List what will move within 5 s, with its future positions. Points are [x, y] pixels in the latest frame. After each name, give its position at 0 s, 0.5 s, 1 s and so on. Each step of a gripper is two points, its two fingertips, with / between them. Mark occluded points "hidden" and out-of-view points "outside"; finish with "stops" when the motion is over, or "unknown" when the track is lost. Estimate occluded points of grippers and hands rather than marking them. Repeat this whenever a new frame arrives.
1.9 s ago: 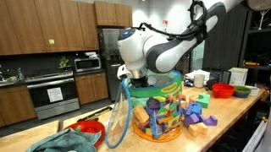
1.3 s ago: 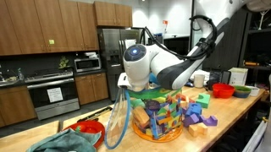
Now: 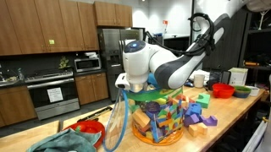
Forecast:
green foam block: [137, 106] [137, 106] [138, 104] [142, 99] [145, 91] [147, 82] [148, 81] [143, 101] stops
clear toy block bag with blue-rimmed lid: [155, 110] [155, 110] [157, 108] [157, 106] stops
black robot gripper: [135, 106]/[144, 107] [136, 106]/[144, 107] [136, 102]/[144, 103] [140, 96]/[147, 96] [144, 88]/[152, 87] [145, 78]/[152, 79] [149, 68]/[156, 69] [153, 60]/[159, 60] [153, 60]/[159, 61] [149, 61]/[160, 62] [146, 68]/[160, 71]

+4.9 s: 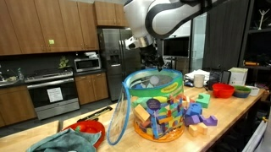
green foam block: [143, 102] [143, 102] [143, 102] [143, 102] [143, 102] [143, 102] [143, 102] [143, 102] [142, 103] [143, 97] [146, 89]
black robot gripper: [147, 67]/[160, 70] [146, 73]/[158, 79] [144, 84]/[155, 89] [142, 89]/[153, 93] [140, 94]/[151, 98] [138, 99]/[149, 102] [139, 99]/[148, 101] [139, 99]/[147, 101] [139, 100]/[146, 101] [140, 93]/[146, 95] [145, 84]/[150, 83]

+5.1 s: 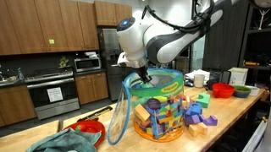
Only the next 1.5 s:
green foam block: [147, 87] [149, 74] [145, 92] [143, 100]
black robot gripper: [146, 83]/[150, 81] [147, 69]/[152, 67] [152, 54]/[156, 52] [160, 44]/[163, 43]

